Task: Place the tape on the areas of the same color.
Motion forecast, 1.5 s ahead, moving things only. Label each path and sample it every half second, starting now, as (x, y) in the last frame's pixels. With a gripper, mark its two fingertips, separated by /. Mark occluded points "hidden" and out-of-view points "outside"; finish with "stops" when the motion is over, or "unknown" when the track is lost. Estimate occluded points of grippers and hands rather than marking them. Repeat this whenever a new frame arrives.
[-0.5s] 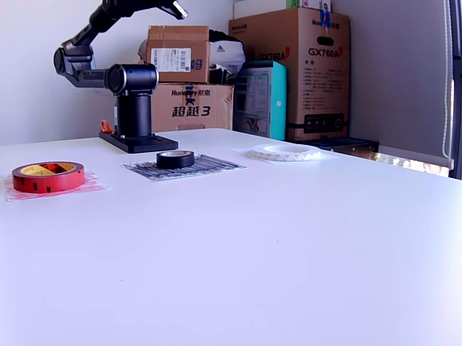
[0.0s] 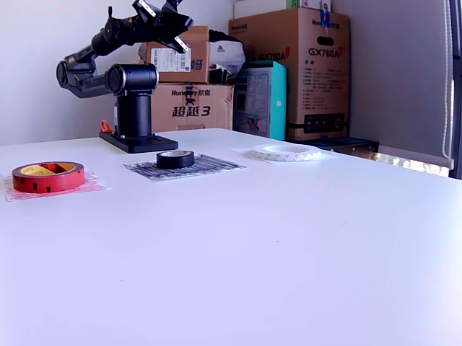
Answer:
black robot gripper: (191, 19)/(193, 22) (194, 31)/(196, 34) (193, 44)/(196, 47) (193, 55)/(195, 58)

